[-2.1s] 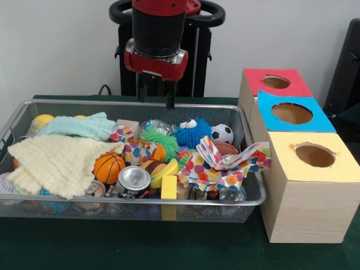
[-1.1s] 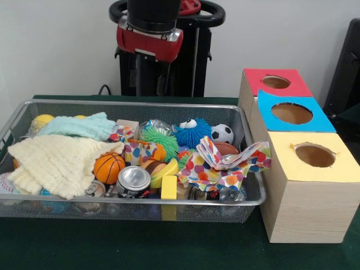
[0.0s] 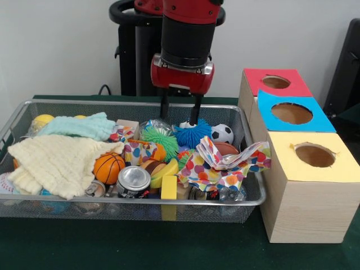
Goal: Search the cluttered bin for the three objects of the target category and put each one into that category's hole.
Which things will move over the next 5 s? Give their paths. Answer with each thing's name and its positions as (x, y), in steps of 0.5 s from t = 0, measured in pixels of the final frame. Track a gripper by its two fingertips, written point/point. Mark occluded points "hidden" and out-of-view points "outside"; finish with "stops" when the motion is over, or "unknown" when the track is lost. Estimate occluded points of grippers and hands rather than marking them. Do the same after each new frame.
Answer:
large polka-dot tissue paper: (222, 166) (222, 166) (222, 166) (222, 166) (222, 166) (222, 166) (202, 151) (149, 136) (136, 123) (141, 119) (140, 115)
gripper: (190, 124)/(169, 121) (199, 129)/(178, 127) (209, 140)/(188, 138) (214, 151)/(194, 150) (205, 160)/(205, 160) (201, 158)/(201, 158) (168, 125)/(168, 125) (136, 97)/(136, 97) (135, 87)/(135, 87) (139, 87)/(139, 87) (137, 78)/(137, 78)

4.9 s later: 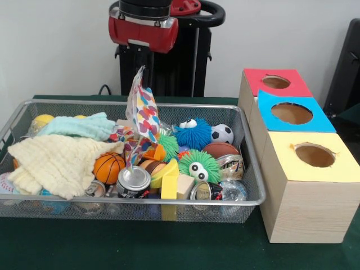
large polka-dot tissue paper: (142, 117) (134, 107) (119, 84) (132, 99) (142, 128) stops
gripper: (138, 84)/(138, 84) (135, 71)/(135, 71) (129, 55)/(129, 55) (140, 51)/(132, 49) (154, 54)/(133, 50) (166, 69)/(145, 65) (184, 95)/(164, 92) (190, 119)/(170, 118) (189, 143)/(169, 141) (191, 152)/(170, 151) (200, 162)/(179, 161)

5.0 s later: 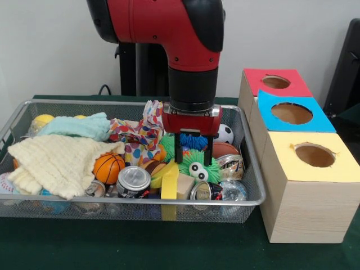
large polka-dot tissue paper: (142, 128) (142, 128) (142, 128) (142, 128) (139, 127) (131, 126) (129, 125) (131, 125) (136, 123) (139, 124) (139, 124)
small polka-dot tissue paper: (136, 149) (136, 149) (136, 149) (136, 149) (133, 148) (128, 146) (126, 145) (127, 146) (129, 147) stops
small orange basketball: (109, 168) (109, 168) (109, 168) (109, 168) (107, 165) (105, 163) (106, 163) (105, 163) (100, 161) stops
yellow toy banana: (165, 174) (164, 174) (164, 174) (164, 174) (155, 175) (125, 167) (116, 166) (110, 165) (95, 165) (94, 166) (97, 165)
black soda can: (134, 184) (134, 184) (134, 183) (134, 183) (125, 184) (110, 184) stops
yellow cheese wedge: (169, 197) (169, 197) (168, 197) (168, 197) (161, 196) (163, 197) (161, 197) (156, 198) (151, 200) stops
toy hamburger: (155, 172) (155, 172) (155, 172) (155, 172) (149, 171) stops
wooden cube: (183, 187) (183, 188) (183, 188) (183, 188) (178, 189) (175, 185) (176, 187) (174, 186) stops
black soda can with pull tab: (205, 195) (205, 195) (205, 195) (205, 195) (203, 195) (197, 195) stops
gripper: (201, 163)/(180, 162) (205, 178)/(184, 177) (206, 178)/(185, 177) (205, 178)/(185, 177) (199, 180)/(178, 179) (175, 182)/(154, 181) (166, 182)/(145, 181) (158, 178)/(137, 177) (134, 168)/(113, 166) (132, 168)/(110, 166) (135, 167)/(113, 165)

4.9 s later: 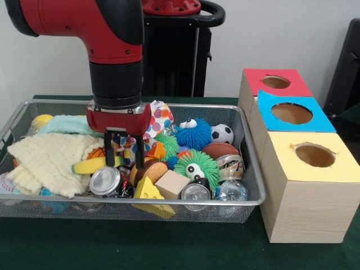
yellow toy banana: (96, 165) (101, 164) (105, 172) stops
black soda can: (110, 184) (112, 184) (118, 184) stops
gripper: (134, 167)/(112, 166) (131, 159)/(109, 158) (119, 144)/(97, 142) (107, 154)/(85, 152) (94, 170)/(72, 168) (87, 167)/(63, 166) (81, 167)/(56, 166) (74, 165)/(49, 164) (58, 172)/(31, 171) (52, 182)/(26, 180) (61, 195)/(36, 194)

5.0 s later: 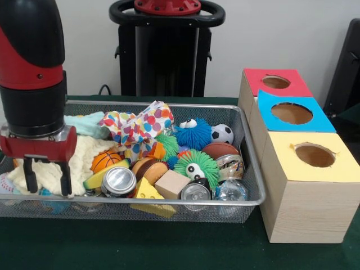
large polka-dot tissue paper: (139, 124) (139, 124) (139, 124) (139, 124) (139, 124) (139, 124) (139, 124) (139, 124) (139, 124) (142, 120) (142, 117)
small polka-dot tissue paper: (134, 148) (134, 148) (134, 148) (134, 148) (134, 148) (134, 148) (134, 148) (134, 148) (134, 148) (136, 144) (127, 144)
cream knitted cloth: (56, 162) (56, 162) (56, 162) (56, 162) (56, 162) (56, 162) (56, 163) (56, 166) (56, 166) (49, 156) (52, 145)
mint green cloth: (74, 127) (74, 127) (74, 127) (74, 127) (74, 127) (74, 127) (74, 127) (74, 127) (74, 127) (71, 124) (62, 121)
small orange basketball: (107, 165) (107, 165) (107, 165) (107, 165) (107, 165) (107, 165) (107, 164) (108, 163) (108, 163) (112, 148) (107, 128)
yellow toy banana: (106, 174) (106, 174) (106, 174) (106, 174) (106, 174) (106, 174) (107, 174) (109, 174) (109, 174) (115, 160) (119, 167)
black soda can: (119, 184) (119, 184) (119, 184) (119, 184) (119, 184) (119, 184) (120, 184) (120, 183) (120, 183) (127, 182) (127, 182)
crushed silver can: (88, 194) (88, 194) (88, 194) (88, 194) (88, 194) (88, 194) (88, 195) (88, 196) (88, 196) (90, 181) (90, 181)
gripper: (60, 195)/(35, 194) (68, 204)/(43, 203) (72, 207)/(48, 206) (74, 201)/(50, 200) (70, 185)/(44, 184) (75, 188)/(49, 188) (89, 196)/(66, 196) (95, 203)/(72, 203) (95, 204)/(73, 205) (99, 173)/(77, 173) (102, 126)/(82, 126)

